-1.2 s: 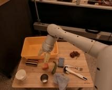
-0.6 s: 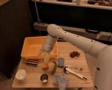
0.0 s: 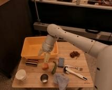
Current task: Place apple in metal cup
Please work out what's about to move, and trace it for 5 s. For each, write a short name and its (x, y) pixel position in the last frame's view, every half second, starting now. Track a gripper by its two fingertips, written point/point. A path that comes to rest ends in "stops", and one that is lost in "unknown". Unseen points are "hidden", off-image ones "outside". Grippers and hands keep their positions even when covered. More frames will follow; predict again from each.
robot's right gripper: (45, 63)/(39, 55) (45, 63)/(39, 55) (45, 63)/(39, 55) (45, 63)/(39, 55) (49, 63)/(40, 56) (49, 64)/(40, 57) (49, 67)/(39, 62) (48, 65)/(38, 62) (47, 68)/(38, 65) (48, 68)/(39, 65) (45, 66)/(42, 65)

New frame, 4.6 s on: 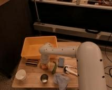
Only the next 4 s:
red apple: (45, 66) (45, 64) (46, 65) (46, 70) (44, 78) (42, 80) (42, 79) (43, 78) (44, 78)
robot's right gripper: (48, 68)/(40, 66) (45, 65)/(43, 64) (44, 61)/(43, 61) (46, 71)/(45, 71) (42, 80)/(41, 79) (42, 81)/(41, 80) (45, 81)/(36, 77) (48, 81)/(36, 75) (48, 81)/(36, 74)

